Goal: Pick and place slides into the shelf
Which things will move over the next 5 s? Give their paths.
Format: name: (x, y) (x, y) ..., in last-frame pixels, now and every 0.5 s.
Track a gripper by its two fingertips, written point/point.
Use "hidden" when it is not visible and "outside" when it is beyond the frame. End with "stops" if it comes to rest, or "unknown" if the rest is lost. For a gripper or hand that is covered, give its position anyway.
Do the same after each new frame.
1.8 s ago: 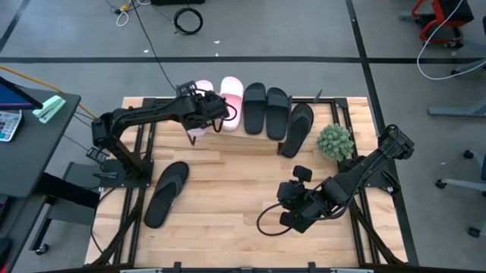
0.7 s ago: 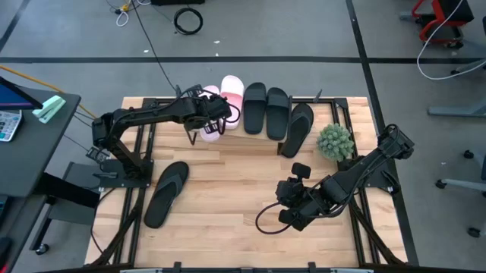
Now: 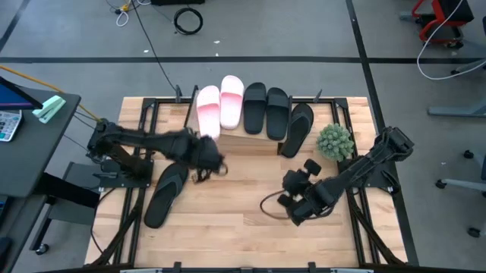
black flip-flop: (298, 130) (298, 130) (300, 128) (300, 128) (300, 128) (300, 128) (300, 128) (300, 128) (300, 128) (300, 128) (309, 126)
robot's left gripper: (198, 152)/(200, 157) (198, 175)/(199, 179) (197, 178)/(198, 181) (195, 176)/(196, 178) (198, 176)/(199, 178) (208, 171)/(210, 176) (208, 167)/(209, 171) (207, 166)/(209, 171) (207, 167)/(209, 170) (207, 167)/(209, 171) (207, 171)/(208, 174)
robot's right gripper: (284, 175)/(288, 170) (301, 131)/(306, 129) (299, 135)/(304, 132) (296, 151)/(299, 147) (294, 166)/(297, 161) (300, 155)/(304, 149) (313, 125)/(320, 120) (310, 123)/(317, 117) (309, 121)/(315, 116) (312, 117)/(315, 115) (321, 115)/(321, 115)

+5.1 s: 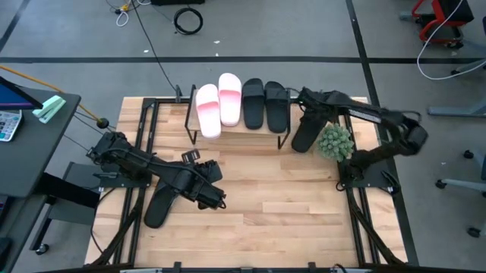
black flip-flop: (311, 126) (297, 157) (283, 187) (270, 178) (261, 167) (260, 168) (260, 166) (260, 162) (264, 143) (266, 132) (267, 129)
robot's right gripper: (323, 112)/(324, 112) (323, 116)/(323, 116) (287, 168)/(287, 168) (267, 169)/(267, 169) (268, 147)/(268, 147) (263, 157)/(265, 154) (263, 195)/(263, 195) (256, 190)/(256, 190) (261, 165)/(261, 165) (266, 149)/(266, 149) (262, 161)/(262, 161)

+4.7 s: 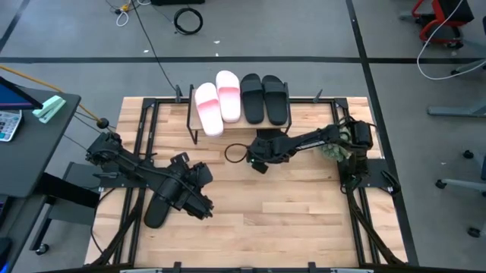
robot's left gripper: (200, 174)/(201, 174) (200, 175)/(200, 176) (199, 177)/(200, 178) (195, 185)/(195, 186) (173, 191)/(174, 192) (169, 188)/(170, 189) (168, 183)/(169, 186) (177, 191)/(180, 198) (179, 187)/(182, 192) (179, 194)/(183, 198) (173, 192)/(176, 195)
robot's right gripper: (266, 148)/(266, 148) (262, 166)/(262, 166) (267, 163)/(267, 163) (266, 163)/(266, 163) (261, 168)/(262, 168) (265, 163)/(265, 163) stops

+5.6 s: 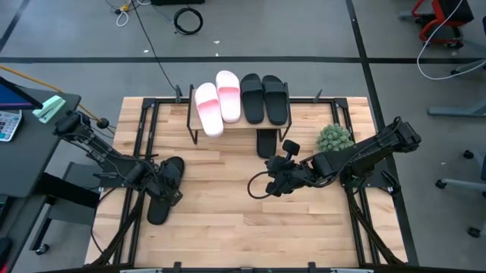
black flip-flop: (166, 190) (166, 190) (163, 189) (188, 176) (213, 163) (222, 160) (243, 170) (248, 174) stops
robot's left gripper: (176, 184)/(180, 190) (176, 185)/(180, 190) (177, 186)/(178, 188) (210, 181)/(210, 181) (220, 157)/(221, 158) (227, 155)/(228, 156) (239, 152)/(241, 156) (236, 170)/(237, 172) (230, 180)/(230, 181) (233, 180)/(233, 181) (233, 176)/(234, 181)
robot's right gripper: (265, 163)/(266, 162) (266, 163)/(266, 162) (266, 161)/(266, 161) (265, 158)/(265, 158) (266, 158)/(266, 158) (266, 158)/(266, 158) (267, 158)/(267, 158) (270, 164)/(270, 163) (280, 174)/(280, 174) (278, 167)/(279, 167) (270, 181)/(270, 180)

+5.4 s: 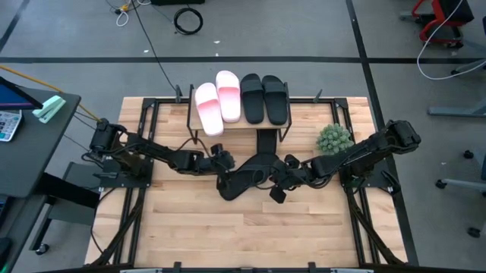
black flip-flop: (249, 176) (249, 175) (250, 174) (250, 185) (232, 175) (234, 170) (235, 165) stops
robot's left gripper: (235, 162)/(237, 171) (240, 167)/(242, 175) (243, 162)/(244, 168) (247, 173)/(247, 173) (228, 165)/(229, 166) (218, 160)/(218, 160) (227, 156)/(230, 158) (229, 160)/(234, 163) (220, 178)/(220, 179) (220, 180)/(220, 180) (234, 186)/(234, 186)

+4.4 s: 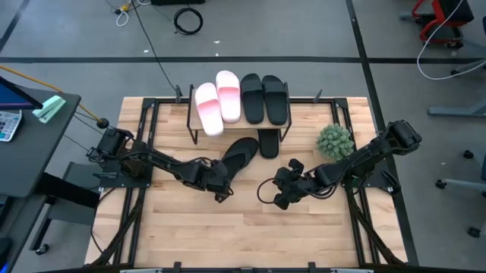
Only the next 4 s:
robot's left gripper: (221, 180)/(221, 180) (232, 186)/(232, 186) (227, 184)/(227, 184) (224, 184)/(225, 184) (224, 184)/(224, 184) (228, 185)/(228, 185) (230, 187)/(230, 187) (235, 192)/(235, 192) (240, 189)/(240, 189)
robot's right gripper: (273, 183)/(273, 182) (273, 183)/(273, 182) (269, 185)/(269, 185) (258, 171)/(258, 171) (255, 164)/(255, 164) (255, 154)/(255, 154) (252, 165)/(252, 165) (258, 168)/(258, 168) (262, 172)/(262, 172)

